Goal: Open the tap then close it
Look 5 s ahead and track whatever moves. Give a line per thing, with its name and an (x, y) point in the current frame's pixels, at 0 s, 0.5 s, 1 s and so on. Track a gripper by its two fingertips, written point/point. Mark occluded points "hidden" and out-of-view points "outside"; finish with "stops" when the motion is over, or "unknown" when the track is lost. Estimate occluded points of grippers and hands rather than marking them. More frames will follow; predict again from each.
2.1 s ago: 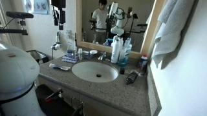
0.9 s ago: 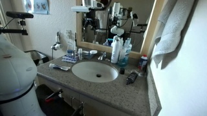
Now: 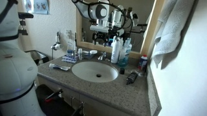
gripper: (105, 46)/(96, 45) (105, 51)/(97, 49) (106, 53)/(98, 51) (104, 53)/(101, 53) (103, 53)/(101, 53) (103, 52)/(101, 52) (104, 50)/(101, 50) stops

